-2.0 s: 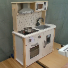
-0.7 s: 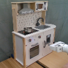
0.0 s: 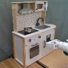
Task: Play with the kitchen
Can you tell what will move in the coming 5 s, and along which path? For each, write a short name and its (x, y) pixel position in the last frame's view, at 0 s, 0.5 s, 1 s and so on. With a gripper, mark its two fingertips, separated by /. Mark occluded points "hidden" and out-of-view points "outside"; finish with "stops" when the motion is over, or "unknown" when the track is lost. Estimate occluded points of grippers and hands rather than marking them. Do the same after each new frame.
gripper: (45, 42)/(49, 40) (43, 39)/(48, 38) (43, 39)/(47, 37) (43, 39)/(47, 37) (42, 38)/(46, 37) (41, 38)/(45, 36) (39, 38)/(43, 36) (38, 38)/(41, 36) (39, 37)/(39, 37) stops

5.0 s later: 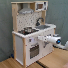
gripper: (39, 37)/(39, 37) (39, 37)/(39, 37) (39, 37)/(39, 37) (39, 37)/(39, 37) (39, 37)/(39, 37) (38, 36)/(40, 38) (38, 36)/(40, 38) (39, 37)/(41, 39) (40, 36)/(43, 38) (41, 35)/(44, 36) (42, 33)/(45, 34)

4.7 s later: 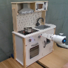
gripper: (41, 35)/(44, 36) (42, 32)/(45, 33) (42, 30)/(45, 30) (42, 31)/(45, 31) (43, 31)/(46, 30) (44, 29)/(48, 27) (46, 25)/(50, 24) (47, 22)/(51, 21) (49, 20)/(52, 18) (49, 17)/(53, 16) (49, 14)/(53, 13)

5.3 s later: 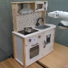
gripper: (48, 13)/(52, 12) (47, 12)/(51, 11) (46, 11)/(49, 10) (45, 10)/(48, 9) (43, 8)/(46, 8) (40, 8)/(44, 8) (39, 8)/(42, 8) (38, 9)/(41, 9) (36, 9)/(40, 8) (35, 9)/(39, 8) (37, 8)/(37, 8)

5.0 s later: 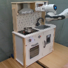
white toy microwave door: (41, 6) (42, 6) (42, 6) (43, 6) (43, 6) (44, 6) stops
gripper: (37, 8)/(37, 8) (38, 8)/(38, 8) (39, 8)/(39, 8) (40, 8)/(40, 8) (42, 8)/(42, 8) (43, 8)/(43, 8) (43, 8)/(44, 8) (42, 8)/(45, 8) (44, 5)/(47, 5) (47, 0)/(48, 1) outside

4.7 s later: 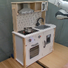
gripper: outside outside outside/(46, 2) (43, 0)/(45, 3) (42, 1)/(44, 5) (42, 2)/(43, 6) (41, 2)/(43, 6) (41, 2)/(42, 7) (41, 3)/(42, 7) (40, 3)/(41, 8) (40, 4)/(41, 9)

